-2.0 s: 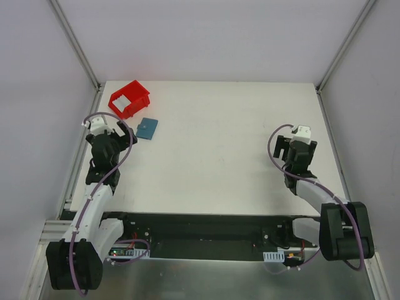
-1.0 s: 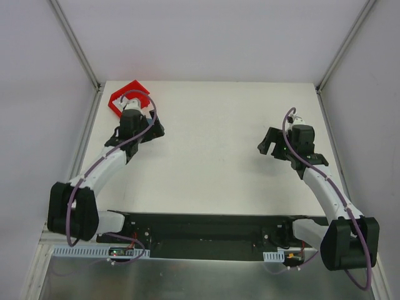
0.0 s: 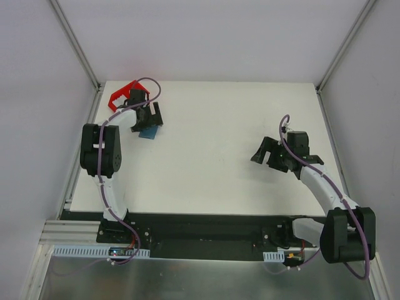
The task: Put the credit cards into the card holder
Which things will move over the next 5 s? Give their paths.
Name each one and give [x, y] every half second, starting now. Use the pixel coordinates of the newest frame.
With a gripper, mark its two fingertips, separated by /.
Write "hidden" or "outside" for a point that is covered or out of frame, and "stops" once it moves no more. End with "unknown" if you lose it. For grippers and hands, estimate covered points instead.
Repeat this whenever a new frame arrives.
blue card holder: [149, 128] [165, 140] [192, 172] [193, 172] [194, 171] [196, 170] [196, 170] [195, 172] stops
robot's left gripper: [145, 129]/[162, 124] [162, 144]/[180, 143] [184, 169]/[203, 170] [176, 162]/[194, 160] [183, 176]/[198, 174] [193, 181]/[205, 180] [183, 148]/[197, 147] [190, 157]/[202, 156] [184, 175]/[195, 173] [178, 165]/[192, 164] [187, 164]/[197, 165]
robot's right gripper: [252, 159]/[269, 165] [250, 162]/[267, 168] [241, 166]/[254, 172] [216, 174]/[225, 179] [204, 164]/[210, 168] [204, 146]/[210, 150] [212, 177]/[220, 180] [203, 175]/[210, 179] [199, 160]/[206, 165] [204, 169]/[212, 172] [199, 177]/[206, 181]

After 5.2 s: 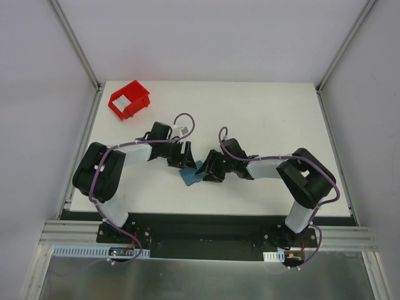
blue card holder: [193, 173] [192, 174] [192, 175] [193, 175] [193, 175] [192, 175] [192, 178] [191, 181] [191, 183] stops
robot's left gripper: [188, 167]/[197, 167] [188, 172]/[194, 172] [190, 172]/[191, 172] [192, 171]/[193, 171] [192, 171]/[193, 171] [191, 172]/[192, 172] [189, 172]/[190, 172] [189, 175]/[190, 175] [189, 177]/[190, 177] stops
robot's right gripper: [196, 174]/[203, 178] [195, 172]/[201, 176] [199, 174]/[205, 176] [196, 167]/[200, 167] [197, 176]/[201, 175] [194, 177]/[196, 177] [193, 180]/[193, 180] [195, 184]/[195, 184] [194, 187]/[194, 187] [192, 192]/[192, 192] [195, 201]/[196, 199]

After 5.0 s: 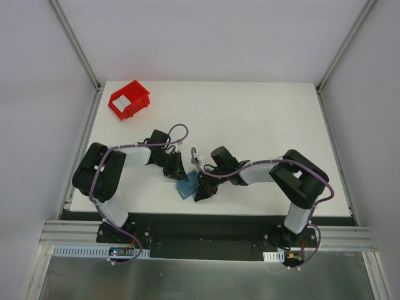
red bin with white cards: [129, 100] [129, 100] [129, 100] [129, 100] [129, 100] [129, 100] [129, 100] [129, 100] [129, 100] [131, 100] [141, 106]
robot's left gripper: [186, 178]/[187, 178] [182, 170]/[183, 170] [182, 174]/[183, 174] [181, 174]/[182, 173] [174, 174]/[182, 171] [151, 141]/[166, 134] [137, 96]/[155, 91] [135, 90]/[152, 87] [140, 94]/[156, 92] [144, 97]/[159, 95] [154, 106]/[168, 103]
robot's right gripper: [195, 200]/[195, 199] [203, 202]/[205, 200] [189, 170]/[191, 170] [196, 186]/[198, 186] [198, 186]/[199, 186] [194, 188]/[201, 185] [190, 181]/[200, 175] [198, 185]/[210, 178] [200, 184]/[213, 177] [201, 184]/[214, 177] [204, 186]/[218, 180]

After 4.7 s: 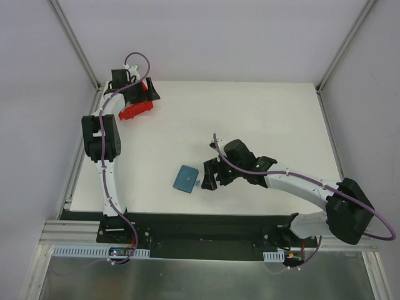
red bin with white cards: [133, 101] [147, 110] [165, 120] [180, 125] [185, 126] [186, 126] [186, 126] [187, 127] [200, 134] [209, 138] [207, 138]
robot's left gripper: [146, 99]/[161, 96] [160, 110]/[174, 107] [182, 123]/[196, 119] [198, 123]/[212, 120] [169, 112]/[186, 109] [150, 145]/[169, 141] [147, 154]/[166, 150] [149, 156]/[167, 152] [151, 158]/[169, 154] [153, 159]/[171, 155] [154, 161]/[172, 158]
robot's right gripper: [202, 186]/[216, 179] [207, 187]/[221, 181] [217, 182]/[234, 179] [226, 174]/[244, 177] [211, 146]/[229, 151] [194, 127]/[212, 131] [197, 130]/[216, 131] [203, 134]/[221, 132] [217, 143]/[230, 141] [226, 140]/[233, 139] [224, 137]/[228, 135]

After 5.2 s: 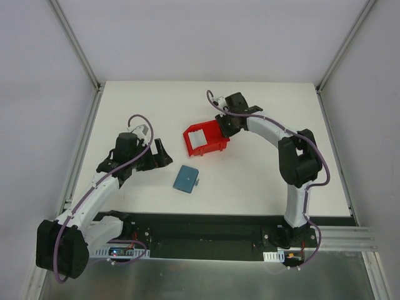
robot's left gripper: [155, 162]/[172, 159] [157, 165]/[174, 162] [158, 167]/[175, 164] [160, 167]/[177, 164] [160, 169]/[177, 166] [160, 171]/[176, 167] [159, 170]/[176, 167] [164, 172]/[180, 170] [177, 174]/[193, 179] stops
robot's right gripper: [223, 136]/[226, 134] [221, 137]/[225, 135] [222, 138]/[225, 136] [221, 141]/[230, 136] [222, 128]/[234, 125] [197, 170]/[208, 169] [192, 179]/[203, 180] [200, 181]/[200, 181] [197, 178]/[197, 178] [194, 174]/[194, 174] [194, 174]/[194, 174]

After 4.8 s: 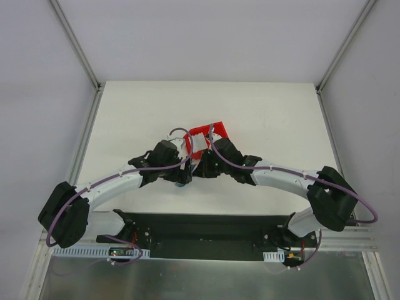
blue card holder: [187, 173] [187, 173] [188, 173] [188, 173] [188, 175] [190, 178] [192, 180] stops
robot's left gripper: [176, 174]/[192, 178] [177, 170]/[192, 173] [177, 169]/[191, 172] [180, 170]/[189, 172] [183, 172]/[184, 173] [182, 178]/[182, 178] [181, 180]/[181, 180] stops
robot's right gripper: [194, 173]/[194, 173] [194, 173]/[194, 173] [195, 174]/[195, 174] [195, 174]/[195, 174] [203, 176]/[203, 176] [206, 171]/[206, 171] [206, 174]/[206, 174] [220, 181]/[220, 181] [221, 181]/[221, 181] [217, 174]/[221, 174] [192, 175]/[194, 175]

